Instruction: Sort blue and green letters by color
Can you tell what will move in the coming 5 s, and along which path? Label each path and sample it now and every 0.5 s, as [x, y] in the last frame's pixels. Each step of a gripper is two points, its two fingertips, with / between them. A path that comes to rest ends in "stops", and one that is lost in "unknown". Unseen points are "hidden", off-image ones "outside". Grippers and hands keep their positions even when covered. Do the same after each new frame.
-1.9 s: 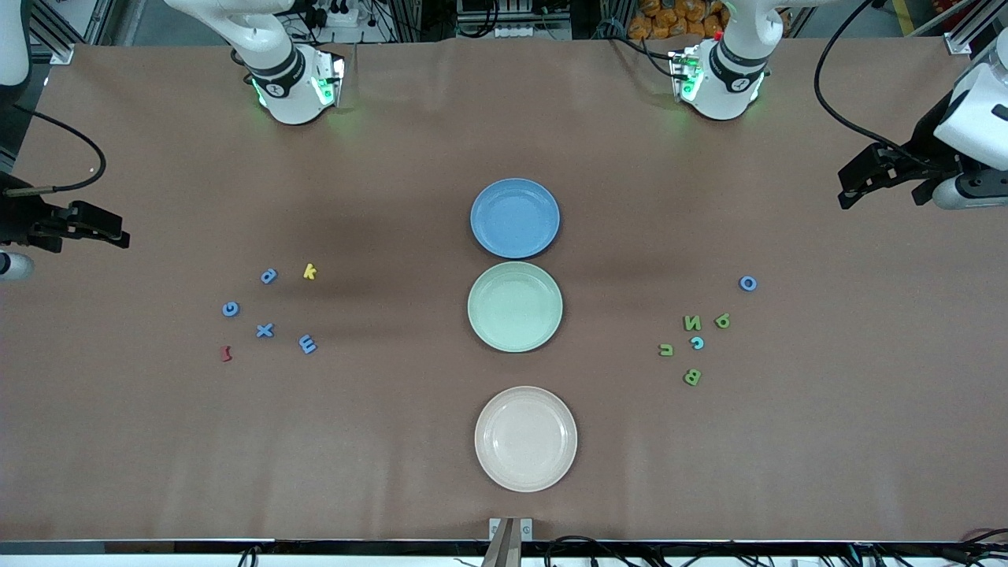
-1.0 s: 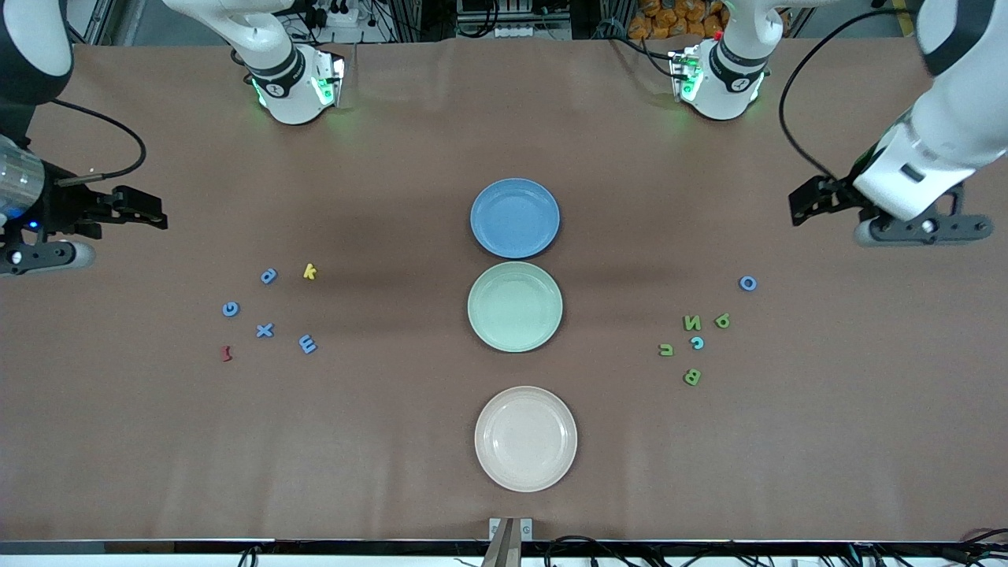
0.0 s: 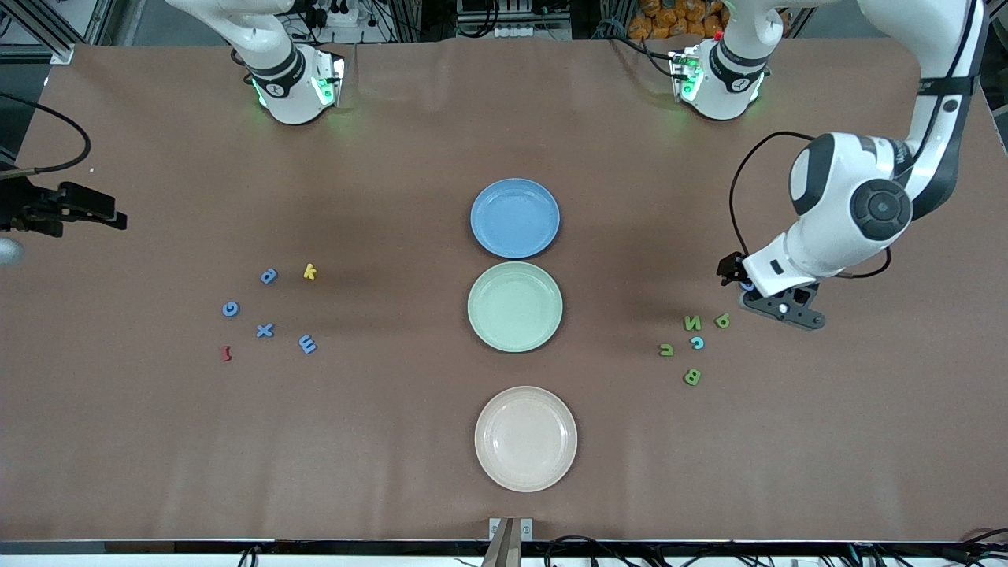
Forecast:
robot's left gripper: [726, 283]/[772, 297] [717, 295]/[757, 319] [722, 307]/[756, 335] [714, 307]/[746, 334] [712, 315]/[735, 334] [720, 322]/[730, 330] [701, 323]/[711, 331] [649, 313]/[661, 320] [592, 304]/[604, 309] [545, 292]/[557, 295] [523, 287]/[535, 288]
robot's right gripper: [69, 231]/[127, 223] [59, 229]/[116, 223] [47, 224]/[104, 221] [37, 235]/[89, 236] [104, 293]/[149, 295] [160, 309]/[196, 322] [195, 313]/[229, 326] [202, 304]/[238, 314] [202, 307]/[238, 316] [210, 300]/[245, 309] [220, 300]/[244, 306]

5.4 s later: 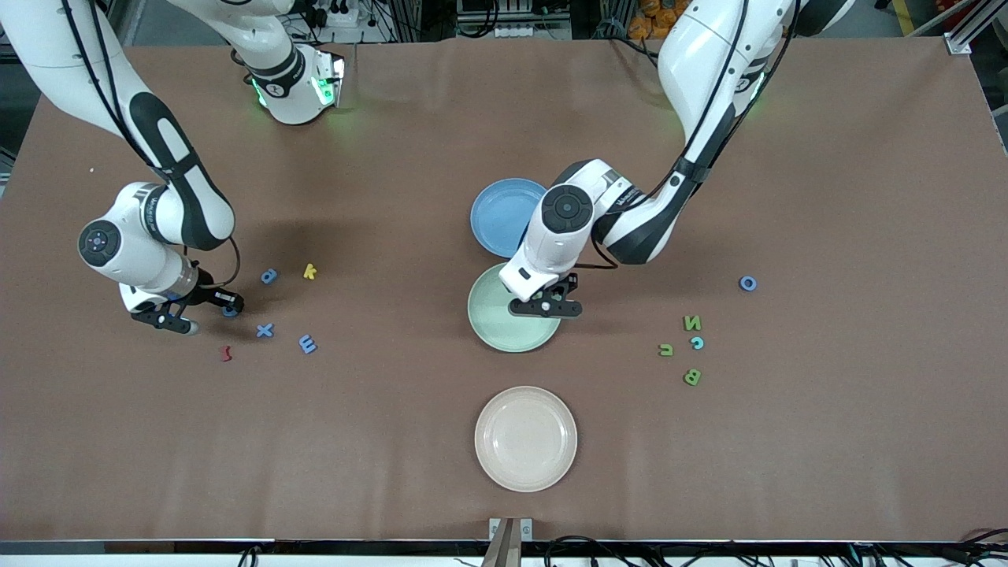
blue letter G: [230, 309] [230, 309] [232, 310] [239, 309] [301, 285] [399, 247] hidden hidden [504, 227] stops
robot's left gripper: [521, 295]/[543, 296] [533, 301]/[577, 301] [610, 309]/[657, 309] [660, 320]/[707, 321] [683, 319]/[727, 321] [687, 316]/[727, 317] [679, 319]/[717, 320] [677, 323]/[713, 323] [678, 324]/[707, 324] [683, 326]/[698, 326] [664, 328]/[679, 329]
robot's right gripper: [222, 302]/[240, 307] [227, 305]/[242, 310] [227, 305]/[241, 310] [235, 305]/[249, 309] [278, 281]/[292, 286] [401, 237]/[416, 241] [479, 223]/[495, 226] [497, 214]/[514, 217] [482, 221]/[519, 233] [398, 287]/[431, 311] [285, 317]/[321, 338]

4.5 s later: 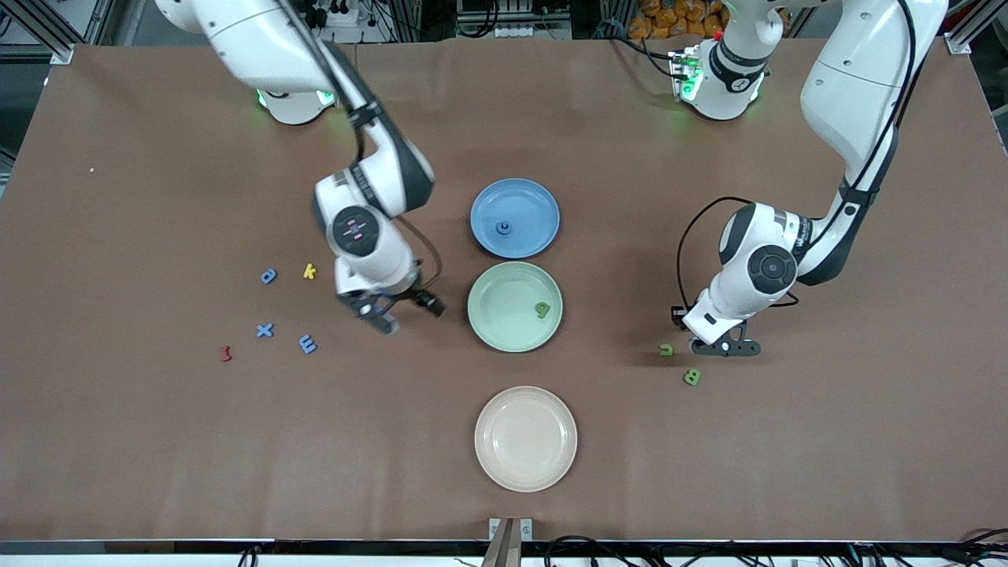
blue letter X: [265, 331] hidden hidden [265, 331] [265, 331] [265, 331] [265, 331] [267, 331] [298, 318] [380, 287] [468, 230]
robot's left gripper: [684, 326]/[698, 326] [666, 328]/[680, 329] [609, 322]/[624, 323] [541, 311]/[556, 311] [508, 308]/[530, 305] [519, 325]/[562, 318] [635, 352]/[681, 357] [653, 351]/[696, 355] [647, 349]/[687, 349] [647, 347]/[681, 347] [652, 348]/[673, 348]
robot's right gripper: [403, 284]/[436, 307] [290, 316]/[325, 337] [233, 325]/[273, 333] [242, 322]/[282, 318] [242, 327]/[281, 323] [244, 328]/[283, 325] [254, 328]/[280, 326] [259, 328]/[274, 328] [276, 316]/[290, 319] [377, 283]/[391, 286] [461, 229]/[475, 229]

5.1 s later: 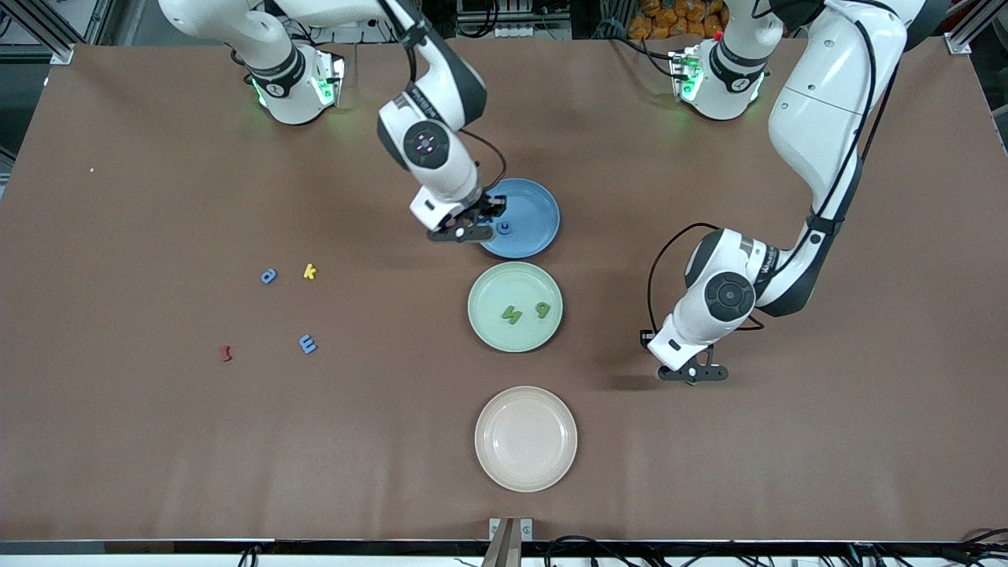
blue letter X: [488, 216] [513, 207] stops
robot's left gripper: [653, 348]/[672, 348] [651, 348]/[663, 348] [592, 335]/[604, 335] [535, 311]/[546, 309] [507, 302]/[531, 296] [534, 326]/[571, 322] [609, 361]/[648, 369] [661, 373]/[699, 388] [682, 374]/[718, 389] [677, 369]/[709, 383] [681, 373]/[697, 379]
robot's right gripper: [475, 219]/[490, 218] [501, 204]/[520, 203] [463, 220]/[503, 223] [354, 249]/[394, 264] [253, 275]/[290, 298] [227, 285]/[250, 316] [244, 270]/[265, 301] [251, 260]/[271, 290] [254, 258]/[274, 287] [260, 261]/[277, 286] [266, 265]/[279, 284]

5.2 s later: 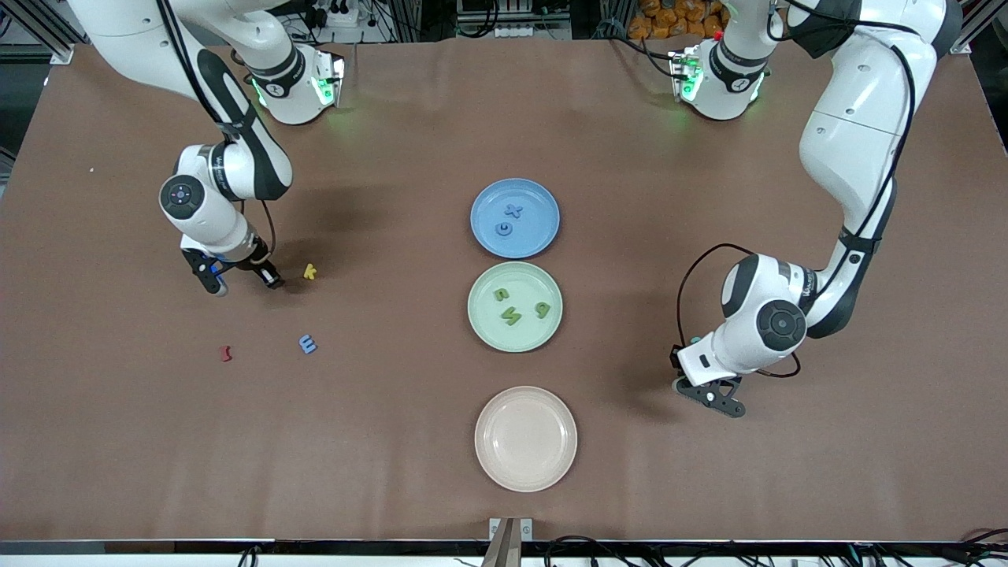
blue letter P: hidden hidden hidden hidden [369, 266] hidden hidden hidden [495, 219] stops
robot's left gripper: [681, 373]/[692, 378] [631, 361]/[643, 366] [562, 329]/[574, 332] [507, 293]/[521, 294] [499, 301]/[534, 300] [558, 317]/[609, 309] [643, 302]/[703, 294] [723, 288]/[789, 289] [809, 238]/[884, 248] [815, 224]/[888, 234] [825, 210]/[895, 218]
robot's right gripper: [270, 270]/[280, 283] [273, 273]/[278, 281] [281, 279]/[288, 286] [318, 280]/[326, 285] [390, 252]/[400, 255] [464, 221]/[474, 224] [502, 211]/[511, 214] [487, 219]/[516, 231] [413, 259]/[446, 282] [300, 305]/[326, 336] [278, 321]/[301, 353]

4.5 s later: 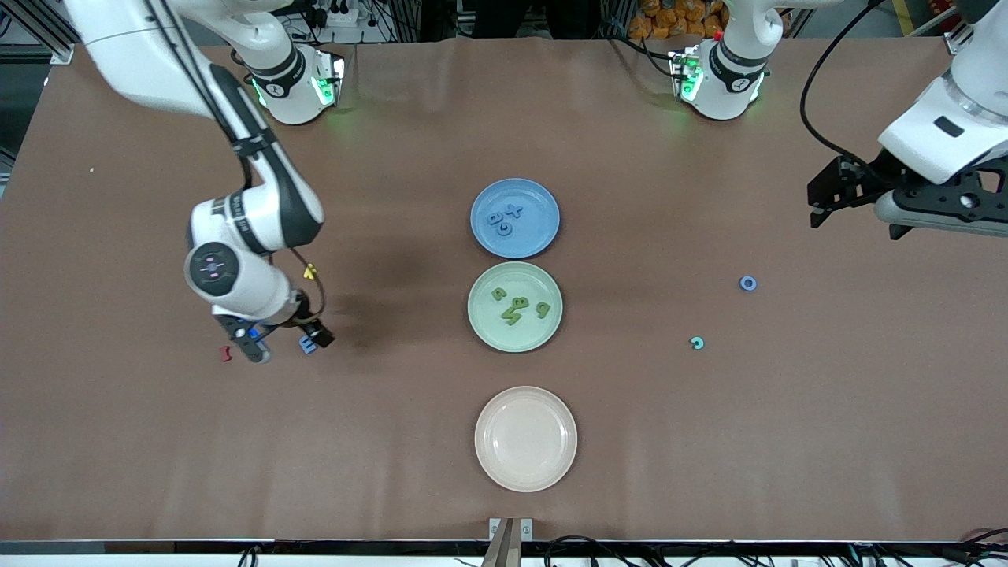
blue letter E: [307, 343] [307, 343] [307, 343] [307, 343] [308, 344] [310, 346] [323, 343] [347, 335] hidden hidden hidden
robot's left gripper: [813, 225]/[886, 235] [824, 210]/[895, 218] [822, 210]/[891, 215] [825, 210]/[893, 213] [828, 205]/[897, 208] [828, 206]/[896, 207] [826, 206]/[894, 206] [825, 206]/[894, 206] stops
robot's right gripper: [304, 304]/[330, 335] [278, 320]/[300, 352] [285, 327]/[306, 359] [288, 330]/[309, 361] [296, 331]/[316, 362] [303, 340]/[313, 355] [305, 341]/[314, 354] [335, 332]/[347, 343] [410, 289]/[426, 296] [467, 239]/[484, 243] [484, 210]/[512, 218]

